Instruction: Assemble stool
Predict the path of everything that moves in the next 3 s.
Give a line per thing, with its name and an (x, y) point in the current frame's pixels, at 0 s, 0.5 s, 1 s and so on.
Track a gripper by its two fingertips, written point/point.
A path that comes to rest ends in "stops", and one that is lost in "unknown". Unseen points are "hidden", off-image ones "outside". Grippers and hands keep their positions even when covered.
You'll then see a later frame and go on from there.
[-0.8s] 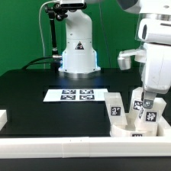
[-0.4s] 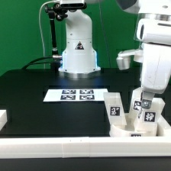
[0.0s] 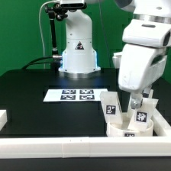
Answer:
white tagged stool leg: (143, 115) (139, 115) (138, 116) (136, 116) (131, 116) (126, 116) (125, 117)
white tagged stool leg: (111, 108) (110, 107) (116, 105) (117, 105) (120, 104) (125, 103) (126, 103)
white tagged stool leg: (139, 104) (142, 104) (151, 106) (154, 107) (154, 109) (156, 112) (156, 113)
round white stool seat: (130, 128) (128, 128) (133, 128) (134, 128) (135, 129) (135, 130) (135, 130)
gripper: (138, 106)/(142, 101) (132, 105)/(142, 102) (129, 104)/(143, 104) (128, 104)/(145, 105) (127, 103)/(144, 106) (123, 104)/(137, 108) (118, 100)/(142, 108)

